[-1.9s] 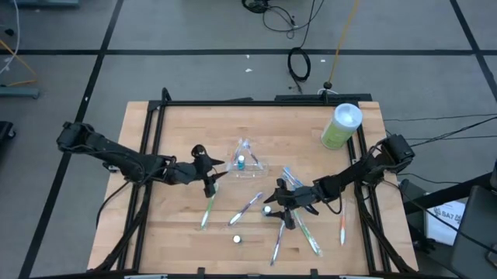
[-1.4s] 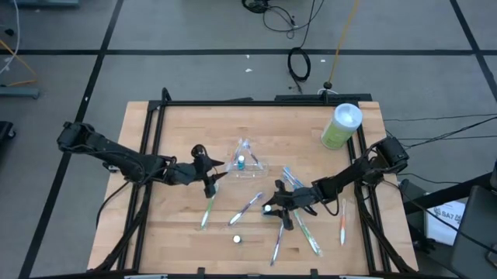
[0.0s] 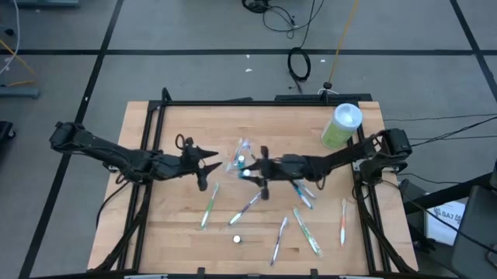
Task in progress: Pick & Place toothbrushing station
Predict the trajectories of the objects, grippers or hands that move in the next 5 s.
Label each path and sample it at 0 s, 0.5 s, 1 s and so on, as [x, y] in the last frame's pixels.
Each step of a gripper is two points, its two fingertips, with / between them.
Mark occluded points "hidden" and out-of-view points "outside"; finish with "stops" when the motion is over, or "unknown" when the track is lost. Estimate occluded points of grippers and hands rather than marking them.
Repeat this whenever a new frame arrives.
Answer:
small teal bottle with white cap: [246, 174] [247, 167] [248, 161] stops
robot's left gripper: [219, 153]/[222, 162] [218, 153]/[221, 162] [218, 154]/[222, 163] [218, 154]/[222, 163] [218, 154]/[222, 163] [218, 155]/[222, 164] [220, 171]/[221, 181] [218, 185]/[217, 196] [215, 193]/[213, 204] stops
robot's right gripper: [241, 175]/[241, 170] [243, 163]/[244, 158] [245, 162]/[247, 157] [245, 160]/[247, 155] [247, 162]/[250, 156] [239, 163]/[243, 152] [241, 205]/[239, 193] [260, 213]/[259, 201] [292, 177]/[298, 169] [294, 180]/[298, 172] [294, 176]/[297, 169]

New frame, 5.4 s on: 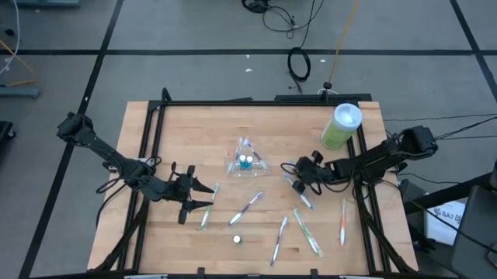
light blue toothbrush: [304, 177] [290, 164] [285, 160] [262, 155] [255, 152] [258, 152] stops
robot's left gripper: [215, 193]/[213, 204] [215, 192]/[213, 203] [217, 186]/[216, 197] [220, 175]/[220, 186] [220, 172]/[221, 183] [220, 176]/[220, 187] [220, 176]/[220, 187] [220, 177]/[220, 187] [220, 177]/[220, 187] [221, 185]/[223, 194] [207, 191]/[212, 197]
robot's right gripper: [295, 167]/[297, 166] [282, 153]/[282, 153] [276, 153]/[276, 152] [254, 147]/[254, 147] [245, 150]/[245, 150] [257, 146]/[257, 146] [256, 148]/[259, 144] [255, 147]/[261, 140] [257, 155]/[261, 146] [279, 164]/[282, 154] [291, 172]/[293, 163]

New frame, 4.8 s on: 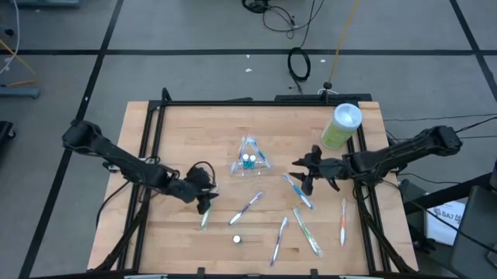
green and white toothbrush: [210, 206] [210, 206] [211, 204] [212, 203] [213, 201] [211, 199] [207, 195] [221, 173] [236, 154] [239, 150] [241, 151]
robot's left gripper: [215, 187]/[218, 195] [209, 194]/[214, 200] [210, 190]/[215, 197] [212, 188]/[217, 194] [215, 187]/[220, 193] [215, 188]/[217, 191] [214, 189]/[214, 189] [228, 168]/[228, 169] [238, 146]/[238, 146] [245, 147]/[245, 147] [242, 148]/[242, 149]

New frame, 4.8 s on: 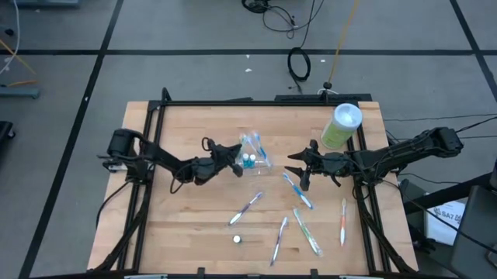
small teal bottle with white cap: [237, 239] [237, 239] [237, 239] [237, 239] [237, 239] [237, 239] [237, 239] [237, 239] [237, 239] [239, 237] [244, 212]
robot's left gripper: [241, 146]/[241, 146] [243, 151]/[243, 151] [242, 151]/[245, 153] [240, 155]/[244, 159] [238, 186]/[238, 194] [232, 221]/[229, 229] [245, 238]/[239, 250] [243, 231]/[239, 244] [242, 235]/[238, 245] [243, 234]/[240, 241] [249, 219]/[248, 225]

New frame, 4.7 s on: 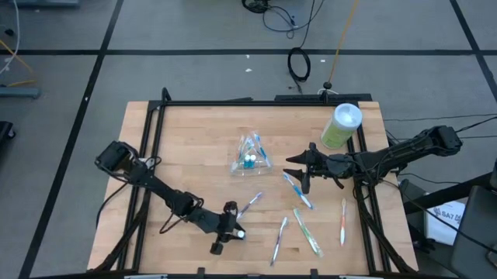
small teal bottle with white cap: [241, 235] [245, 197] [250, 159] [249, 161] [249, 164] stops
robot's left gripper: [245, 232]/[243, 239] [252, 192]/[252, 199] [252, 155]/[254, 161] [250, 157]/[252, 163] [250, 162]/[252, 167] [250, 161]/[252, 170] [239, 166]/[240, 175] [221, 152]/[224, 160] [218, 142]/[221, 150] stops
robot's right gripper: [284, 169]/[286, 160] [284, 169]/[286, 160] [283, 169]/[286, 159] [283, 168]/[286, 159] [283, 169]/[285, 159] [282, 168]/[285, 159] [282, 168]/[284, 158] [279, 176]/[281, 168] [273, 185]/[274, 176] [291, 183]/[296, 174] [289, 184]/[293, 175]

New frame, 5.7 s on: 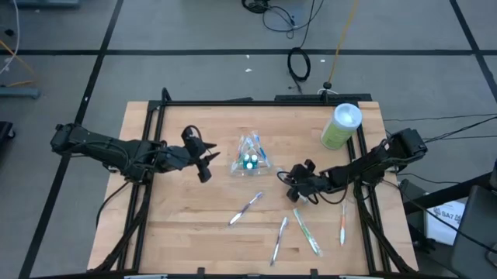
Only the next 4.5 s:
blue and white toothbrush: [293, 185] [287, 183] [282, 176] [270, 160] [258, 149] [258, 151] [259, 154] stops
robot's left gripper: [217, 145]/[220, 152] [218, 148]/[221, 155] [220, 156]/[223, 163] [223, 154]/[226, 162] [224, 154]/[226, 162] [224, 154]/[227, 162] [224, 155]/[226, 162] [224, 155]/[226, 162] [224, 155]/[226, 163] [231, 174]/[232, 181]
robot's right gripper: [289, 182]/[291, 180] [289, 182]/[289, 182] [277, 174]/[277, 173] [264, 159]/[264, 159] [258, 147]/[258, 147] [258, 145]/[258, 145] [262, 154]/[262, 154] [262, 160]/[263, 158] [261, 161]/[266, 154] [267, 166]/[272, 157]

